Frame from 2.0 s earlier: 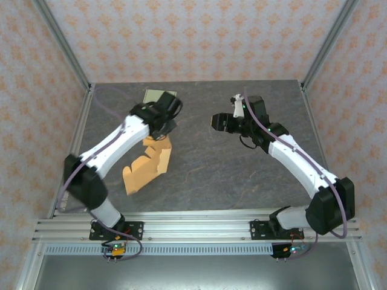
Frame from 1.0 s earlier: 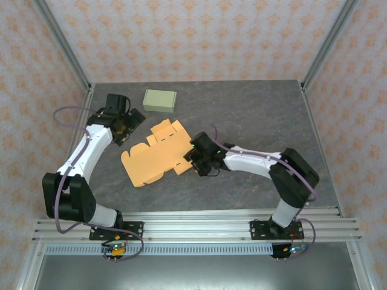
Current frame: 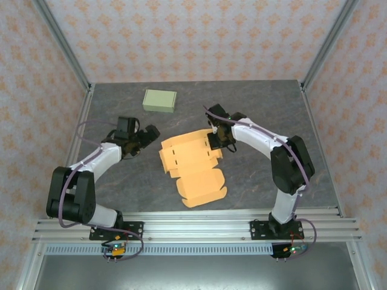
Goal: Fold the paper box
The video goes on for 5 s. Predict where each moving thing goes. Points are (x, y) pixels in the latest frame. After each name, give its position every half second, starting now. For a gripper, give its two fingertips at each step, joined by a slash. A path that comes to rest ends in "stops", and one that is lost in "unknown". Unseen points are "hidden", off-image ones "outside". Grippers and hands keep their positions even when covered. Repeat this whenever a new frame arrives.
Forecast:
orange paper box: (193, 166) (201, 159) (209, 152) (212, 153) (211, 151) (209, 149) (211, 148) (212, 147) (211, 147) (212, 149) (223, 157)
robot's left gripper: (141, 145)/(156, 134) (160, 149)/(174, 141) (167, 145)/(182, 138) (176, 143)/(191, 139) (175, 146)/(190, 144) (179, 149)/(179, 149) (180, 145)/(182, 146) (183, 145)/(183, 145) (181, 143)/(182, 143) (181, 140)/(182, 141) (185, 143)/(196, 145)
robot's right gripper: (217, 144)/(218, 144) (227, 136)/(227, 136) (230, 135)/(231, 135) (234, 134)/(234, 134) (233, 133)/(233, 133) (232, 134)/(236, 134) (232, 122)/(238, 132) (210, 121)/(212, 136) (210, 109)/(212, 125) (215, 121)/(215, 123) (221, 134)/(221, 134)

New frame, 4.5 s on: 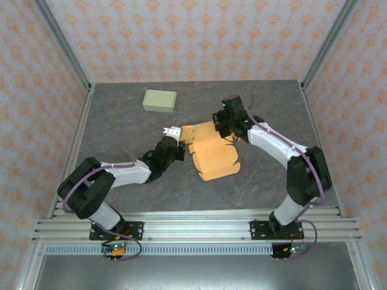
orange paper box: (212, 149) (223, 157) (230, 153) (234, 154) (231, 151) (227, 150) (226, 149) (222, 149) (222, 148) (224, 148) (225, 147)
robot's left gripper: (181, 141)/(182, 141) (185, 143)/(196, 145) (181, 145)/(197, 147) (183, 148)/(198, 155) (193, 146)/(205, 156) (198, 144)/(205, 150) (190, 152)/(201, 160) (173, 153)/(186, 159) (185, 146)/(195, 151) (194, 148)/(202, 152) (198, 149)/(204, 152)
robot's right gripper: (214, 121)/(214, 122) (220, 133)/(221, 133) (224, 130)/(224, 130) (228, 131)/(228, 131) (223, 128)/(223, 128) (219, 129)/(219, 129) (217, 128)/(217, 128) stops

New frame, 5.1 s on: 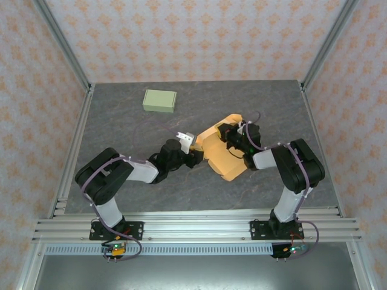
orange paper box: (226, 147) (218, 140) (213, 139) (214, 139) (218, 140) (218, 143) (215, 146) (209, 155) (207, 160) (207, 166) (207, 167)
robot's left gripper: (197, 148)/(204, 151) (177, 139)/(191, 147) (175, 147)/(186, 152) (187, 142)/(195, 146) (194, 142)/(200, 145) (192, 141)/(200, 143) (190, 141)/(197, 143) (190, 141)/(192, 141) (194, 139)/(195, 140) (201, 145)/(202, 145) (202, 143)/(206, 147)
robot's right gripper: (216, 126)/(216, 127) (209, 120)/(209, 120) (207, 123)/(207, 123) (207, 123)/(207, 123) (209, 123)/(209, 123) (209, 124)/(209, 124) (210, 129)/(210, 129) (205, 136)/(204, 141) (220, 137)/(223, 145) (216, 128)/(225, 133) (210, 142)/(216, 144)

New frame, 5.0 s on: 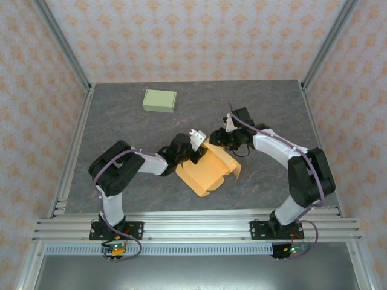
orange paper box: (207, 167) (203, 163) (201, 162) (200, 160) (196, 163) stops
robot's left gripper: (202, 143)/(206, 147) (198, 143)/(200, 144) (196, 139)/(203, 144) (187, 142)/(195, 147) (182, 141)/(189, 146) (185, 141)/(190, 144) (179, 144)/(186, 148) (177, 143)/(185, 147) (168, 136)/(178, 139) (151, 134)/(163, 134) (150, 136)/(161, 135)
robot's right gripper: (210, 142)/(216, 144) (211, 140)/(215, 142) (209, 140)/(214, 141) (204, 136)/(210, 138) (200, 141)/(205, 142) (197, 142)/(205, 143) (195, 139)/(206, 141) (196, 136)/(208, 137) (191, 132)/(206, 131) (186, 134)/(202, 131) (185, 137)/(198, 134)

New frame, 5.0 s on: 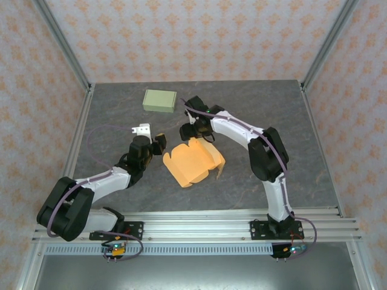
orange paper box: (194, 161) (193, 162) (195, 164) (195, 163) (195, 162) (192, 161) (202, 167) (212, 172) (216, 169) (221, 166) (223, 160)
robot's left gripper: (150, 136)/(161, 135) (148, 138)/(159, 137) (148, 138)/(159, 137) (148, 138)/(160, 137) (148, 138)/(160, 137) (148, 138)/(160, 137) (149, 139)/(161, 138) (154, 137)/(166, 136) (165, 140)/(176, 144) (180, 146)/(190, 153) (188, 148)/(197, 156)
robot's right gripper: (185, 137)/(198, 133) (190, 143)/(199, 139) (194, 146)/(201, 142) (186, 142)/(202, 136) (189, 138)/(198, 135) (189, 138)/(197, 135) (192, 145)/(198, 139) (194, 155)/(196, 148) (197, 162)/(197, 148) (202, 142)/(207, 129) (199, 145)/(204, 136)

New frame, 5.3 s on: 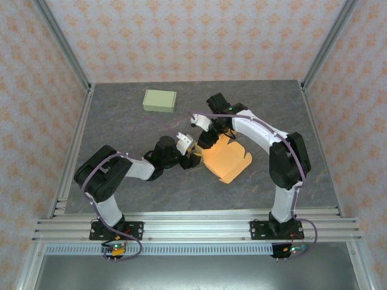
orange paper box: (225, 155) (223, 162) (224, 165) (224, 165) (224, 166) (224, 166) (224, 166) (224, 166) (224, 166) (221, 170) (219, 173)
robot's left gripper: (194, 148)/(202, 156) (194, 153)/(202, 161) (203, 149)/(209, 156) (198, 153)/(204, 163) (200, 151)/(206, 161) (204, 148)/(208, 157) (202, 150)/(207, 160) (201, 148)/(206, 159) (199, 151)/(204, 161) (198, 151)/(203, 163) (189, 158)/(196, 169)
robot's right gripper: (199, 145)/(203, 136) (201, 150)/(205, 141) (202, 151)/(206, 143) (202, 153)/(206, 145) (203, 153)/(206, 145) (203, 153)/(206, 145) (203, 153)/(207, 145) (203, 153)/(206, 146) (204, 153)/(207, 146) (204, 155)/(207, 148) (202, 158)/(203, 151)

